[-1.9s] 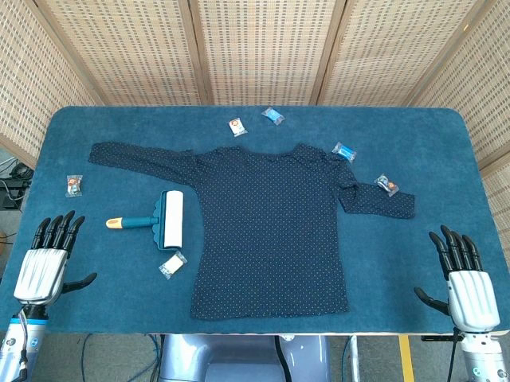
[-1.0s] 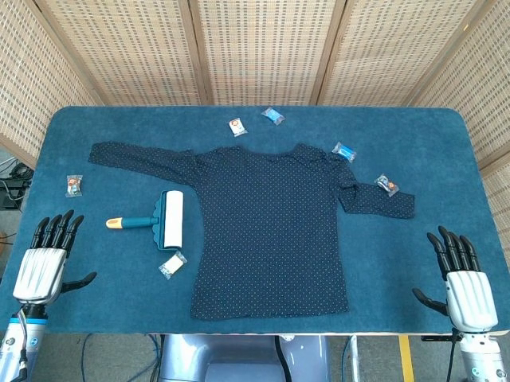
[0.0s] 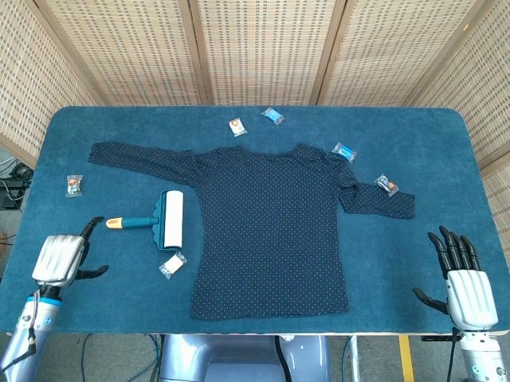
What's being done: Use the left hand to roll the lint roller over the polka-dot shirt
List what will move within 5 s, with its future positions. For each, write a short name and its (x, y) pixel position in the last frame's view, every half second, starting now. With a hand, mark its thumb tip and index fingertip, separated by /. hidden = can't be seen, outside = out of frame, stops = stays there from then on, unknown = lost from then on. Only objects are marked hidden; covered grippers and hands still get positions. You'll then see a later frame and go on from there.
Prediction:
teal lint roller: (153, 220) (153, 220) (153, 220) (153, 220) (153, 220) (153, 219) (156, 213) (171, 208) (188, 209) (200, 214) (213, 217)
left robot hand: (108, 267)/(103, 218) (110, 243)/(107, 212) (116, 230)/(115, 208) (127, 229)/(127, 209) (134, 228)/(135, 212) (135, 226)/(137, 211) (133, 219)/(136, 205) (135, 211)/(139, 197) (151, 205)/(150, 196) (167, 209)/(163, 203) (182, 214)/(178, 207)
right robot hand: (414, 289)/(429, 233) (415, 287)/(430, 232) (417, 285)/(433, 230) (421, 283)/(437, 228) (422, 282)/(438, 228) (422, 282)/(440, 227) (423, 282)/(442, 227) stops

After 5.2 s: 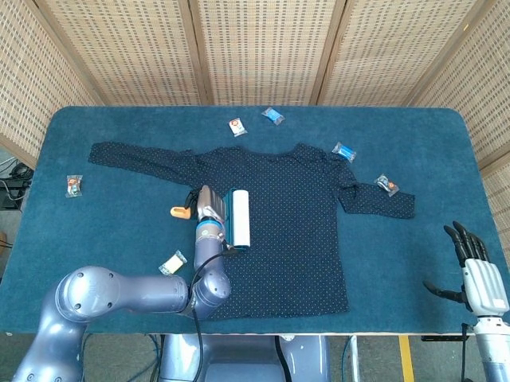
teal lint roller: (220, 217) (243, 218) (245, 224) (210, 222) (202, 224) (232, 225) (253, 230) (237, 228) (214, 221) (192, 215) (169, 212)
left robot hand: (189, 215)/(186, 208) (214, 216)/(211, 208) (217, 220)/(214, 212) (178, 218)/(175, 211) (171, 219)/(167, 212) (202, 220)/(198, 212) (223, 227)/(219, 219) (207, 226)/(203, 218) (177, 220)/(173, 211) (154, 219)/(157, 201) (136, 221)/(150, 189)
right robot hand: (423, 282)/(445, 226) (426, 281)/(448, 226) (424, 281)/(445, 226) (418, 284)/(437, 228) (417, 284)/(435, 228) (419, 283)/(438, 228) (420, 283)/(440, 227) (419, 283)/(438, 228) (417, 285)/(435, 229) (414, 287)/(430, 231) (411, 289)/(424, 233)

